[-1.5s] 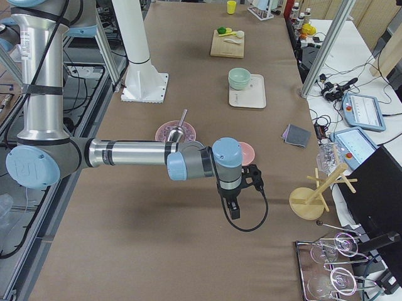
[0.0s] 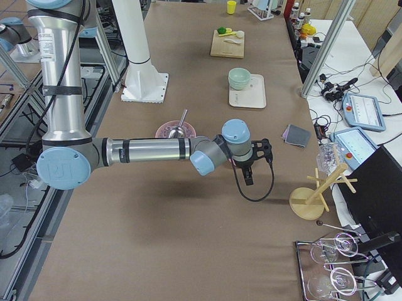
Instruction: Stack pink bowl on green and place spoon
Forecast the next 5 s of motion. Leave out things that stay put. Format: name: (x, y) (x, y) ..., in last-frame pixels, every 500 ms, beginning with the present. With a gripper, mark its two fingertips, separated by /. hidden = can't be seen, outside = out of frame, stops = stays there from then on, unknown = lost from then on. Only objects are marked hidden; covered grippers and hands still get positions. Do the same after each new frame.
small pink bowl: (241, 154) (241, 154) (241, 154) (241, 152) (245, 145) (251, 123) (258, 92) (251, 81) (244, 71) (241, 71) (240, 72)
robot's left gripper: outside/(245, 3) (250, 2)/(246, 8) (249, 3)/(245, 9) (249, 3)/(245, 9) (249, 4)/(245, 9) (248, 4)/(244, 10) (248, 4)/(243, 10) (246, 8)/(243, 14) stops
robot's right gripper: (246, 163)/(250, 182) (243, 157)/(247, 175) (238, 157)/(239, 172) (237, 163)/(237, 172) (240, 161)/(240, 161) (255, 133)/(255, 134) (255, 99)/(255, 100) (245, 81)/(245, 82) (240, 77)/(240, 78) (237, 77)/(237, 77) (237, 80)/(236, 81)

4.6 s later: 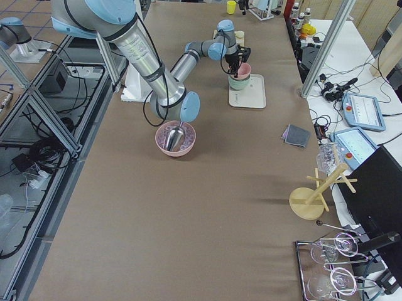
robot's left gripper: (246, 10)/(243, 15) (246, 10)/(242, 15) (245, 10)/(242, 15) (245, 11)/(242, 16) (245, 13)/(242, 18) (243, 24)/(239, 28) (238, 28)/(234, 33) (233, 31)/(230, 36) (232, 36)/(229, 40) (230, 38)/(228, 42) (230, 39)/(228, 42)
robot's right gripper: (236, 77)/(236, 78) (236, 81)/(236, 81) (235, 81)/(235, 82) (238, 81)/(237, 83) (246, 74)/(244, 85) (252, 85)/(251, 96) (253, 95)/(254, 107) (255, 107)/(257, 120) (255, 111)/(257, 124) stops

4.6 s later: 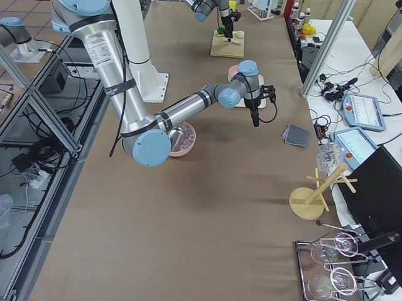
white spoon: (232, 41) (232, 41) (233, 41) (234, 41) (234, 41) (242, 41) (247, 46) (244, 60) (238, 67) (236, 70) (235, 71)
robot's left gripper: (230, 39)/(228, 42) (230, 40)/(228, 42) (230, 40)/(229, 42) (230, 41)/(229, 42) (230, 41)/(229, 42) (237, 40)/(236, 41) (240, 44)/(240, 45) (238, 60)/(238, 61) (233, 68)/(232, 69) (232, 70)/(230, 72) (235, 65)/(231, 71)
robot's right gripper: (254, 113)/(257, 126) (254, 113)/(256, 126) (254, 113)/(256, 126) (254, 113)/(256, 126) (254, 114)/(256, 127) (255, 116)/(257, 129) (256, 126)/(258, 141) (250, 149)/(252, 166) (240, 165)/(242, 182) (235, 173)/(235, 191) (235, 179)/(234, 197)

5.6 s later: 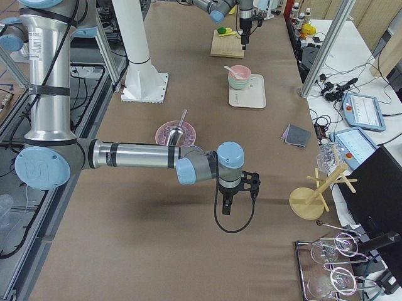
robot's left gripper: (246, 45)/(243, 51) (251, 24)/(248, 30) (242, 18)/(239, 24) (238, 11)/(236, 16) outside/(231, 4) outside/(226, 2) outside/(222, 1) stops
robot's right gripper: (230, 191)/(228, 211) (223, 196)/(221, 217) (220, 195)/(220, 217) (222, 192)/(222, 214) (223, 192)/(223, 213) (223, 192)/(223, 213) (222, 192)/(223, 214) (221, 194)/(221, 215) (219, 195)/(219, 216) stops

